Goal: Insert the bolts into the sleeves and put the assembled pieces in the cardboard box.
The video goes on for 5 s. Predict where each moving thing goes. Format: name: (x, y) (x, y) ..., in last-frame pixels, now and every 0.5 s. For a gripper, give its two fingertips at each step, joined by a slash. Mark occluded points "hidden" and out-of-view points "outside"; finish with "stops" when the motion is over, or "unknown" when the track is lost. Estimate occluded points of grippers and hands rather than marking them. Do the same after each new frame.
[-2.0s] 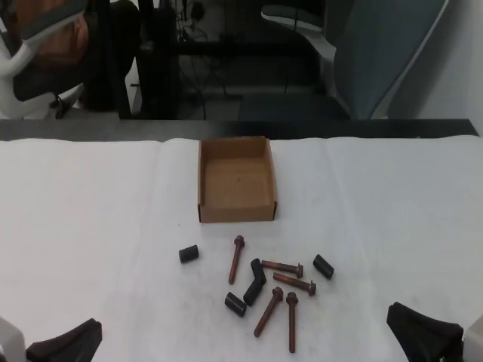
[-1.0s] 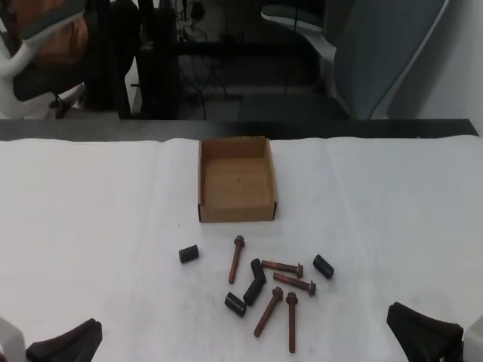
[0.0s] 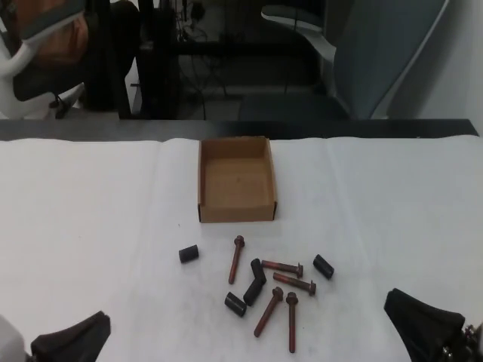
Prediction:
black sleeve: (189, 253) (189, 253) (189, 253) (189, 253) (189, 253) (189, 253) (189, 253) hidden hidden (123, 167) (117, 183)
left gripper: (101, 312)/(109, 318) (102, 280)/(110, 286) (109, 282)/(117, 288) (132, 248)/(151, 259) (162, 195)/(191, 205) (180, 226)/(196, 232) (180, 241)/(190, 259) (181, 235)/(191, 246) (160, 138)/(172, 153) (122, 159)/(135, 173) (116, 176)/(129, 189)
right gripper: (388, 295)/(395, 289) (394, 267)/(402, 259) (380, 284)/(398, 272) (361, 253)/(389, 240) (346, 194)/(382, 173) (344, 179)/(395, 147) (336, 205)/(383, 180) (322, 264)/(357, 261) (289, 314)/(315, 321) (280, 308)/(309, 308) (297, 311)/(309, 307)

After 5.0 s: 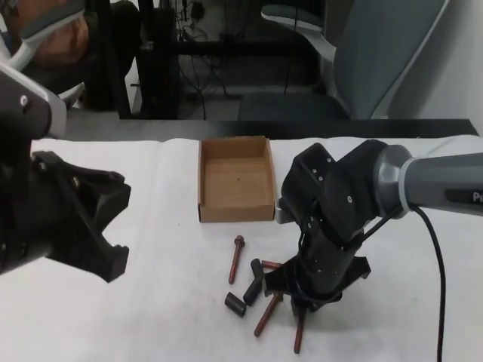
black sleeve: (117, 183) (125, 197) (197, 240) (259, 272) (255, 267) (251, 267) (250, 260) (246, 249) (238, 230) (233, 220) (217, 204)
rusty bolt: (301, 323) (299, 324) (296, 193) (288, 231) (267, 224) (258, 213) (258, 213) (253, 212) (242, 211) (233, 226) (216, 213)
left gripper: (116, 176)/(129, 189) (125, 189)/(137, 201) (195, 232)/(208, 247) (255, 260)/(271, 276) (250, 256)/(268, 272) (245, 257)/(263, 271) (243, 251)/(262, 264) (238, 240)/(258, 253) (230, 221)/(249, 234) (224, 212)/(244, 224) (208, 199)/(227, 207)
right gripper: (297, 311)/(309, 307) (293, 311)/(306, 308) (290, 166)/(305, 155) (282, 203)/(298, 189) (260, 197)/(276, 183) (249, 185)/(265, 171) (248, 185)/(264, 169) (243, 186)/(259, 170) (233, 188)/(249, 171) (215, 218)/(249, 181) (265, 171)/(308, 137)

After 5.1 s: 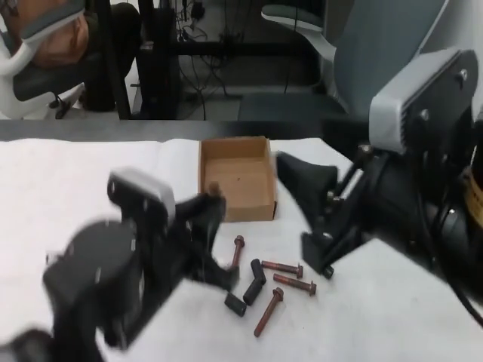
black sleeve: (214, 201) (225, 98) (222, 164) (230, 176) (230, 176) hidden hidden hidden hidden hidden hidden
rusty bolt: (213, 209) (223, 105) (223, 162) (229, 179) (229, 179) hidden hidden hidden hidden hidden hidden
black sleeve: (324, 266) (324, 266) (324, 266) hidden (328, 268) hidden (363, 181) (366, 175) (348, 190) (289, 235) (236, 250)
rusty bolt: (236, 259) (236, 259) (236, 259) (236, 259) (236, 259) (236, 259) (234, 259) (239, 253) (245, 208) (235, 147) (240, 205)
left gripper: (205, 196)/(223, 203) (214, 90)/(234, 100) (214, 156)/(230, 162) (214, 118)/(242, 125) (205, 158)/(244, 167) (220, 238)/(259, 256) (221, 246)/(247, 256) (235, 236)/(246, 241) (239, 182)/(253, 187) (225, 104)/(243, 113) (232, 152)/(250, 166)
right gripper: (278, 158)/(323, 125) (338, 207)/(365, 222) (318, 269)/(339, 265) (316, 276)/(337, 268) (321, 273)/(335, 265) (352, 211)/(361, 198) (357, 192)/(370, 175) (360, 186)/(374, 170) (341, 203)/(357, 186) (282, 249)/(298, 231) (231, 259)/(248, 246)

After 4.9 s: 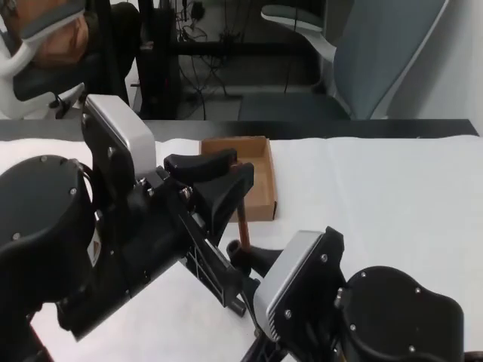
black sleeve: (236, 253) (236, 241) (239, 235) (244, 230) (245, 223) (247, 216) (258, 198) (294, 177) (309, 87) (282, 97) (257, 167)
rusty bolt: (240, 206) (240, 200) (229, 181) (229, 176) (230, 180) (239, 200) (258, 202) (295, 183) (311, 93) (284, 100) (258, 168)
left gripper: (232, 153)/(251, 167) (231, 147)/(249, 161) (218, 131)/(237, 147) (216, 126)/(235, 140) (217, 130)/(236, 144) (228, 156)/(246, 169) (228, 161)/(270, 196) (206, 189)/(254, 246) (198, 290)/(208, 351) (226, 283)/(230, 330) (232, 285)/(224, 333)
right gripper: (231, 261)/(248, 248) (229, 253)/(249, 238) (234, 247)/(249, 230) (239, 242)/(254, 224) (239, 237)/(254, 218) (237, 229)/(255, 211) (249, 208)/(267, 191) (285, 185)/(301, 170) (303, 97)/(319, 84) (276, 106)/(291, 93) (250, 166)/(265, 158)

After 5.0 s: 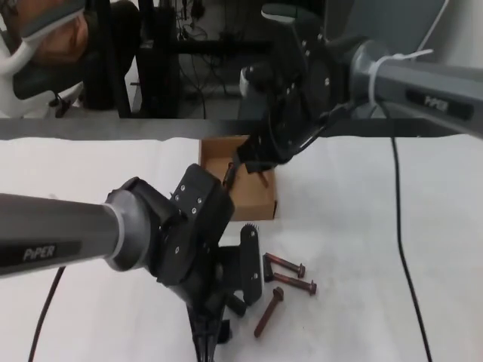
black sleeve: (257, 167) (248, 198) (248, 198) hidden (248, 198) (248, 198) (248, 198) (248, 198) (248, 198) hidden hidden
rusty bolt: (258, 168) (250, 198) (250, 199) hidden (250, 199) (250, 199) (250, 199) (250, 199) (250, 199) hidden hidden
black sleeve: (235, 304) (235, 304) (235, 304) hidden (216, 176) (107, 113) (51, 135) (82, 179) (114, 224) (176, 242) (219, 240)
rusty bolt: (269, 311) (269, 311) (269, 311) (269, 311) (269, 311) (269, 311) (269, 307) (270, 283) (271, 260) (252, 189) (232, 186)
left gripper: (232, 285)/(224, 333) (239, 291)/(229, 323) (241, 296)/(231, 314) (248, 294)/(238, 311) (215, 170)/(222, 187) (102, 111)/(123, 129) (43, 135)/(70, 156) (75, 180)/(98, 199) (107, 225)/(126, 242) (170, 243)/(185, 258) (213, 240)/(227, 254)
right gripper: (250, 166)/(265, 158) (244, 198)/(262, 187) (243, 87)/(274, 83) outside (347, 71)/(375, 67) (290, 244)/(319, 259) (260, 304)/(304, 318) (263, 273)/(294, 279) (267, 242)/(284, 241) (244, 159)/(263, 145) (223, 157)/(241, 148)

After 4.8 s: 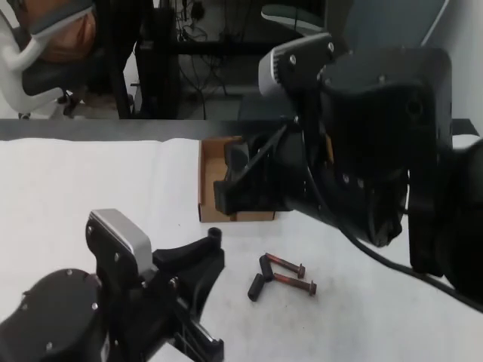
black sleeve: hidden hidden hidden hidden hidden hidden (248, 198) (248, 198) (248, 198) (248, 198) (261, 192)
rusty bolt: hidden hidden hidden hidden hidden hidden (250, 199) (250, 199) (250, 199) (250, 199) (262, 194)
black sleeve: (214, 239) (225, 241) (219, 241) (214, 240) (210, 225) (195, 187) (175, 142) (189, 57) (226, 128) (235, 189) (241, 203)
rusty bolt: (236, 181) (226, 194) (223, 195) (219, 196) (213, 204) (194, 198) (174, 151) (186, 64) (225, 133) (235, 191) (242, 203)
left gripper: (209, 240)/(222, 254) (219, 240)/(234, 254) (212, 241)/(227, 255) (207, 241)/(221, 255) (202, 226)/(218, 240) (186, 190)/(203, 201) (167, 144)/(183, 155) (180, 56)/(195, 67) (216, 122)/(232, 134) (230, 161)/(245, 179) (168, 17)/(191, 32)
right gripper: (228, 150)/(246, 140) (217, 168)/(233, 158) (214, 168)/(232, 158) (212, 168)/(230, 158) (206, 188)/(231, 172) (214, 217)/(247, 198) (239, 219)/(264, 206) (243, 318)/(281, 337) (249, 257)/(283, 271) (249, 294)/(287, 311) (253, 290)/(288, 308)

